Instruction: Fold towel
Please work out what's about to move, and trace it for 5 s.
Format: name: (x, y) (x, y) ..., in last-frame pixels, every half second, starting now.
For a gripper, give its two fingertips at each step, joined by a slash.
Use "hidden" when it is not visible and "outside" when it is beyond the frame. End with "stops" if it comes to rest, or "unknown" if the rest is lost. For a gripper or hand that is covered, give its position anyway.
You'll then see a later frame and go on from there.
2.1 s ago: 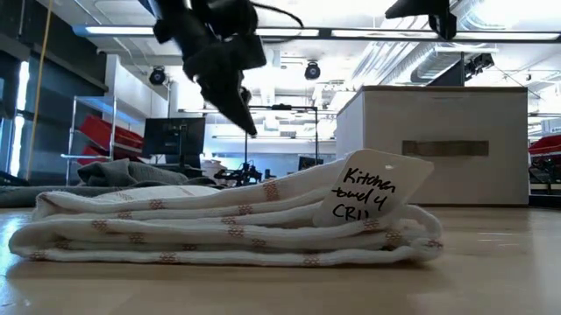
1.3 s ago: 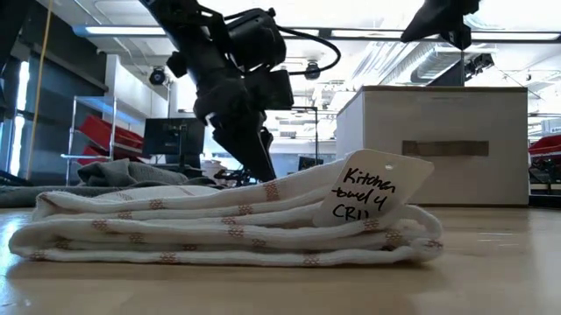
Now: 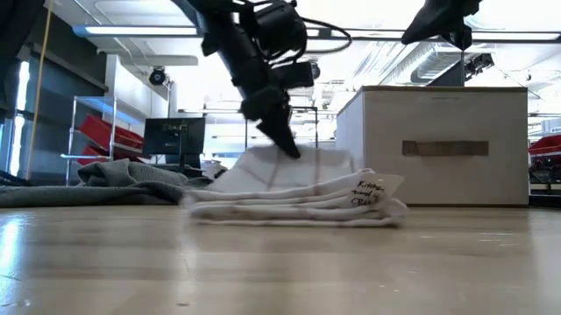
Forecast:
white checked kitchen towel: (293, 192) (294, 176) (304, 171) (307, 179) (309, 189) stops
left gripper: (295, 158)/(300, 157) (289, 144)/(294, 142) (296, 143)/(300, 141) (299, 158)/(303, 157) (271, 155)/(285, 154) (282, 108)/(291, 108) (249, 126)/(260, 126) (216, 143)/(230, 143) (185, 169)/(201, 170) (174, 176)/(186, 177) (162, 184)/(172, 184)

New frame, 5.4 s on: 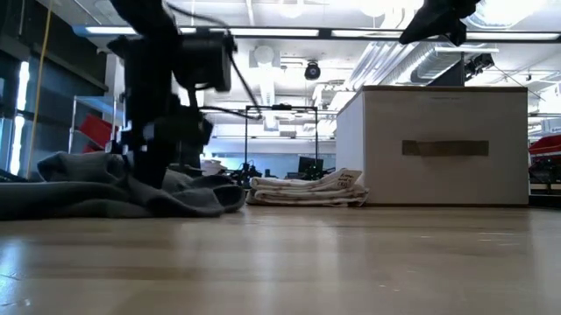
dark gray towel: (107, 192) (168, 202) (195, 199) (203, 192) (203, 192) (203, 192) (203, 192) (203, 192) (224, 195) (296, 205) (296, 205)
left gripper: (153, 190)/(160, 189) (227, 189)/(237, 187) (289, 170)/(298, 167) (294, 123)/(302, 118) (249, 127)/(254, 124) (212, 142)/(217, 141) (181, 176)/(187, 174) (165, 191)/(171, 188) (157, 196)/(163, 193) (157, 200)/(164, 197) (176, 193)/(182, 190)
right gripper: (398, 41)/(402, 45) (399, 42)/(403, 45) (404, 49)/(409, 53) (413, 72)/(417, 76) (411, 92)/(415, 95) (400, 109)/(405, 113) (386, 145)/(392, 149) (362, 182)/(369, 187) (371, 204)/(379, 209) (411, 165)/(418, 170) (421, 112)/(428, 117)

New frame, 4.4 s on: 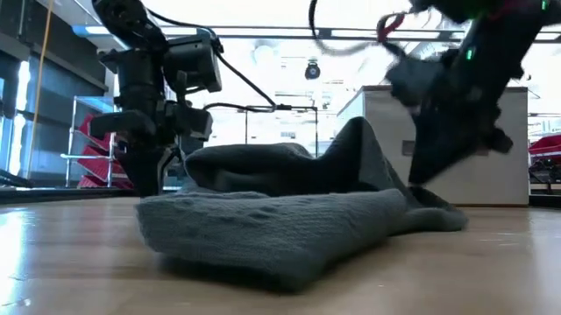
dark gray towel: (295, 205) (296, 205) (296, 205) (296, 205) (296, 205) (280, 204) (355, 182) (383, 160) (374, 157) (377, 167) (383, 165)
left gripper: (153, 201)/(160, 199) (176, 192)/(181, 190) (177, 194)/(182, 191) (177, 196)/(183, 193) (177, 196)/(183, 193) (178, 196)/(184, 193) (184, 197)/(190, 194) (188, 197)/(193, 194) (190, 195)/(196, 193) (210, 178)/(215, 175) (247, 165)/(252, 161)
right gripper: (409, 181)/(416, 186) (418, 102)/(424, 107) (434, 152)/(442, 157) (449, 203)/(459, 207) (423, 207)/(433, 211) (409, 214)/(421, 217) (399, 108)/(410, 112) (369, 49)/(379, 54) (359, 59)/(375, 62) (411, 100)/(435, 109) (458, 144)/(475, 160)

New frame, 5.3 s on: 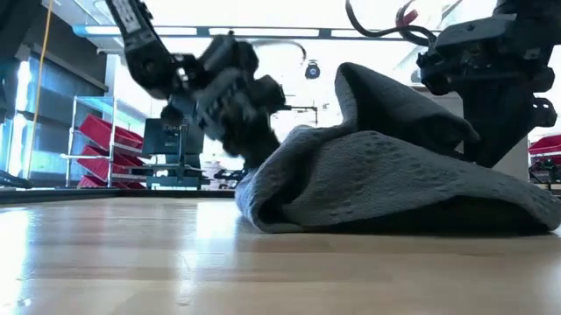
dark gray towel: (393, 166) (330, 168) (267, 170) (307, 173) (346, 176) (386, 179) (386, 179) (379, 184) (367, 187) (353, 187) (358, 195)
left gripper: (266, 180)/(273, 175) (248, 150)/(256, 145) (230, 121)/(239, 115) (241, 96)/(250, 90) (253, 71)/(260, 66) (265, 45)/(271, 42) (324, 90)/(334, 76) (315, 144)/(327, 133) (241, 148)/(252, 144) (154, 116)/(163, 114) (124, 128)/(132, 127)
right gripper: (466, 174)/(479, 177) (423, 163)/(433, 167) (379, 152)/(387, 157) (404, 161)/(414, 165) (430, 170)/(440, 174) (456, 179)/(466, 182) (456, 181)/(466, 183) (456, 181)/(466, 184) (428, 146)/(439, 150) (383, 89)/(395, 95) (442, 124)/(455, 129)

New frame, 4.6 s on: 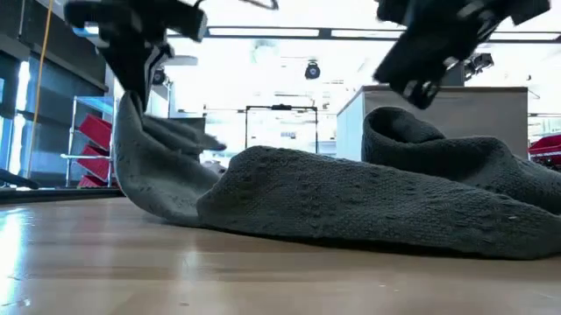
dark gray towel: (351, 187) (360, 197) (365, 205) (355, 204) (355, 204) (355, 204) (355, 204) (357, 190) (359, 158) (366, 178) (364, 177)
left gripper: (137, 109)/(145, 108) (121, 133)/(129, 131) (103, 154)/(112, 152) (82, 163)/(93, 161) (82, 163)/(93, 161) (82, 163)/(93, 161) (82, 163)/(92, 161) (110, 140)/(120, 138) (146, 99)/(155, 97) (153, 133)/(160, 130) (176, 134)/(184, 131)
right gripper: (373, 77)/(386, 84) (460, 135)/(473, 140) (488, 156)/(500, 160) (341, 100)/(347, 105) (310, 131)/(332, 133) (302, 163)/(336, 161) (307, 180)/(326, 180) (325, 139)/(336, 142) (361, 31)/(372, 35) (458, 45)/(470, 43) (461, 40)/(473, 38)

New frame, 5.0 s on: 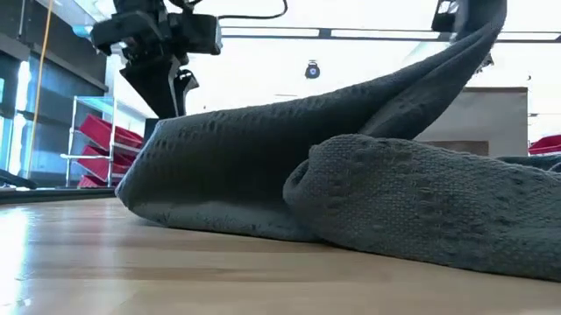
dark gray towel: (364, 177) (388, 181) (408, 184) (408, 184) (408, 184) (401, 183) (397, 185) (391, 183) (353, 184) (331, 185) (325, 184)
left gripper: (176, 134)/(184, 131) (231, 116)/(218, 118) (282, 106)/(253, 110) (305, 131)/(281, 135) (293, 161)/(275, 162) (252, 183)/(255, 180) (241, 183)/(248, 180) (250, 136)/(257, 133) (211, 138)/(219, 134) (183, 139)/(195, 137) (150, 110)/(182, 127)
right gripper: (461, 40)/(473, 38) outside outside outside outside outside outside (507, 136)/(521, 138) (475, 126)/(487, 129) (461, 122)/(473, 124) (463, 122)/(476, 124)

